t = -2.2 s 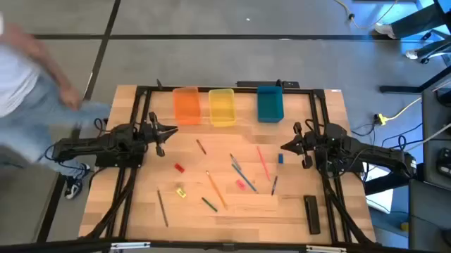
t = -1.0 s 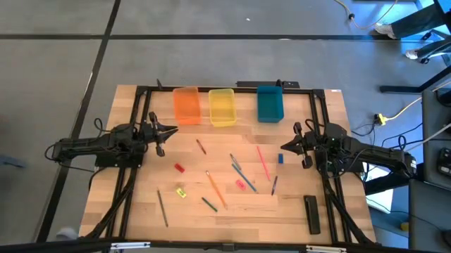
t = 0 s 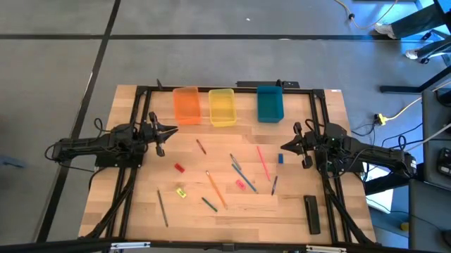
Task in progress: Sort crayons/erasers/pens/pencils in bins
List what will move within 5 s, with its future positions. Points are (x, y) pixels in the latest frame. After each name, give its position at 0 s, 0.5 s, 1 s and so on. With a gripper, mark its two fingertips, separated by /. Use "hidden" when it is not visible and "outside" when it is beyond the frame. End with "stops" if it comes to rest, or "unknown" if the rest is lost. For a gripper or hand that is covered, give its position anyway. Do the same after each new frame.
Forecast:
robot's right gripper: (281, 148)/(281, 147) (281, 148)/(281, 147) (280, 140)/(280, 140) (280, 140)/(280, 139) (279, 136)/(279, 136) (277, 139)/(277, 138) (277, 142)/(277, 142) stops

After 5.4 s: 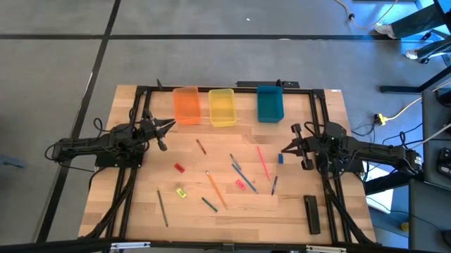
robot's left gripper: (175, 120)/(176, 122) (175, 120)/(176, 122) (175, 120)/(176, 122) (175, 120)/(176, 122) (176, 123)/(177, 125) (176, 123)/(177, 125) (178, 123)/(179, 124) (187, 130)/(188, 133) (193, 126)/(195, 132) (195, 129)/(197, 136) (200, 133)/(201, 140)
robot's right gripper: (281, 152)/(281, 152) (281, 149)/(281, 149) (281, 143)/(281, 142) (282, 133)/(282, 133) (281, 138)/(281, 138) (280, 139)/(279, 136) (267, 131)/(268, 126) (260, 145)/(263, 140) (256, 152)/(260, 148) (260, 161)/(264, 156) (262, 160)/(264, 158)

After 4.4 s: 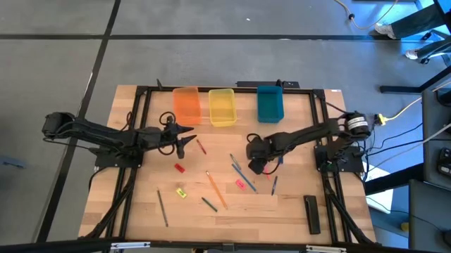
pink pencil: (264, 163) (264, 163) (267, 160) (256, 139) (260, 110) (272, 100) (271, 102) (271, 104) hidden hidden (271, 105)
dark purple crayon: (274, 186) (274, 186) (279, 190) (283, 197) (286, 203) (288, 208) (291, 214) (293, 217) stops
robot's left gripper: (194, 129)/(197, 136) (199, 133)/(200, 139) (202, 135)/(203, 142) (202, 128)/(204, 135) stops
robot's right gripper: (259, 160)/(263, 155) (262, 161)/(265, 157) (262, 158)/(263, 157) (247, 144)/(247, 143) (253, 95)/(254, 94) (270, 98)/(271, 97) (269, 102)/(270, 101) (267, 103)/(270, 102) (265, 102)/(269, 100) (256, 107)/(259, 104) (241, 157)/(244, 154)

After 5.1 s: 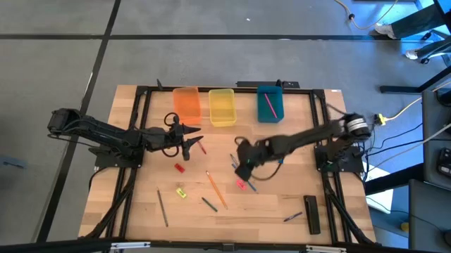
blue pencil: (245, 179) (245, 179) (246, 176) (247, 176) (236, 163) (243, 117) (254, 107) (266, 97) (269, 99) (270, 103) (270, 106)
robot's right gripper: (241, 166)/(244, 162) (244, 179)/(246, 175) (248, 178)/(249, 175) (248, 177)/(249, 177) (235, 163)/(236, 162) (240, 120)/(240, 119) (258, 93)/(259, 92) (270, 95)/(270, 95) (271, 101)/(272, 101) (270, 105)/(270, 105) (267, 102)/(270, 101)

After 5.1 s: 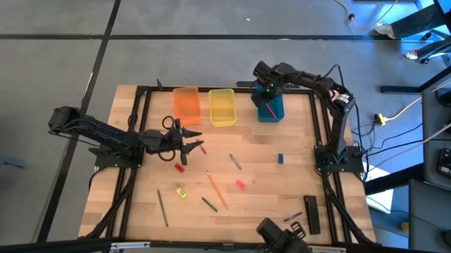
orange pencil: (217, 190) (217, 190) (217, 190) (217, 190) (217, 190) (220, 191) (225, 193) hidden (230, 174) hidden (259, 107)
robot's left gripper: (202, 135)/(204, 142) (201, 140)/(203, 148) (196, 139)/(196, 146) (197, 161)/(196, 171) (197, 175)/(195, 185) (199, 169)/(198, 178) (199, 169)/(198, 179) (199, 169)/(198, 179) (197, 167)/(197, 177) (191, 152)/(192, 161) (194, 139)/(197, 147)
robot's right gripper: (265, 102)/(269, 100) (246, 112)/(250, 107) (217, 168)/(219, 161) (223, 182)/(217, 181) (214, 174)/(209, 176) (218, 183)/(214, 185) (229, 187)/(227, 188) (229, 189)/(228, 189) (230, 182)/(230, 182) (233, 151)/(233, 151) (249, 103)/(249, 103)

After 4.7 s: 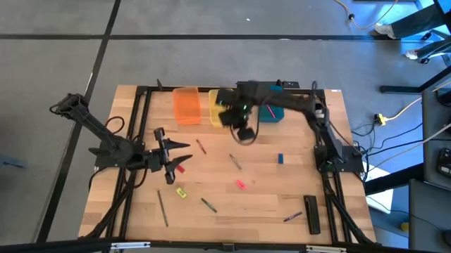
orange pencil: hidden (259, 107) (263, 111) (265, 109) (266, 106) hidden (276, 97) (274, 101) (273, 105) (272, 107) hidden
robot's left gripper: (190, 146)/(192, 155) (196, 134)/(198, 142) (198, 130)/(200, 138) stops
robot's right gripper: (235, 130)/(235, 130) (265, 89)/(265, 89) (272, 90)/(272, 90) (262, 107)/(263, 104) (253, 113)/(255, 106) (252, 111)/(253, 108) (261, 92)/(262, 91) (268, 95)/(269, 94) (266, 99)/(267, 98) (265, 98)/(270, 95) (255, 97)/(259, 93)

